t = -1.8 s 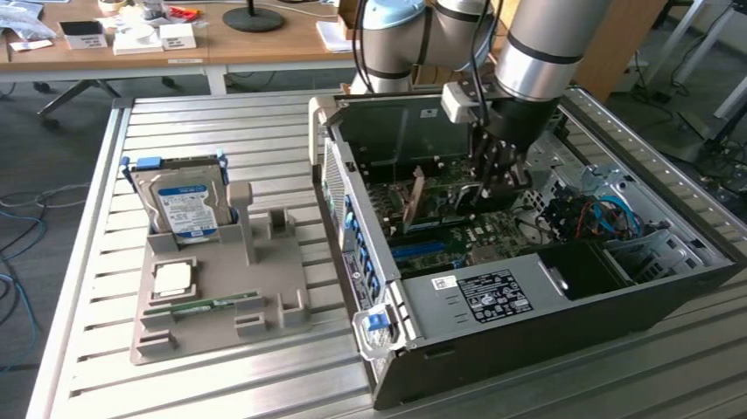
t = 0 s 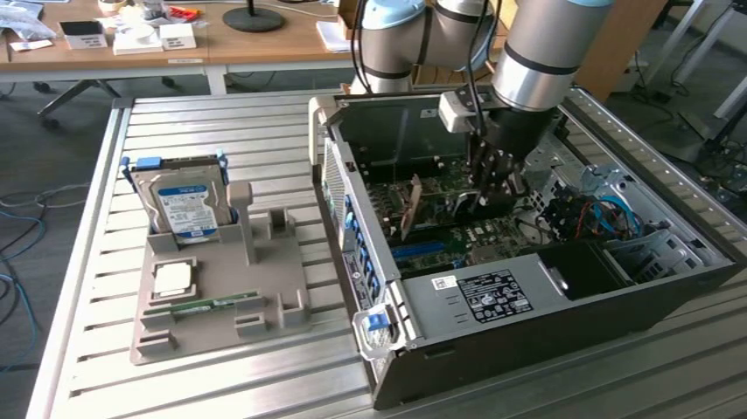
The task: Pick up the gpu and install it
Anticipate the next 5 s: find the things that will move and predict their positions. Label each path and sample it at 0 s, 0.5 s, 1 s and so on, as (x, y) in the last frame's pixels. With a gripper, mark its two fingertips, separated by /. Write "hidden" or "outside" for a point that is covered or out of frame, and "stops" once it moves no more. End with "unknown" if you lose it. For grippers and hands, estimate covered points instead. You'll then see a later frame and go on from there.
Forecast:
black graphics card: (453, 214) (443, 220) (440, 221) (437, 223) (435, 225) (433, 225) (431, 226) stops
gripper: (476, 194)/(480, 204) (466, 201)/(470, 210) (463, 201)/(468, 211) (458, 203)/(463, 213) (456, 206)/(461, 216) (454, 207)/(458, 217) (450, 209)/(454, 219) (448, 210)/(452, 220) (447, 212)/(451, 222) stops

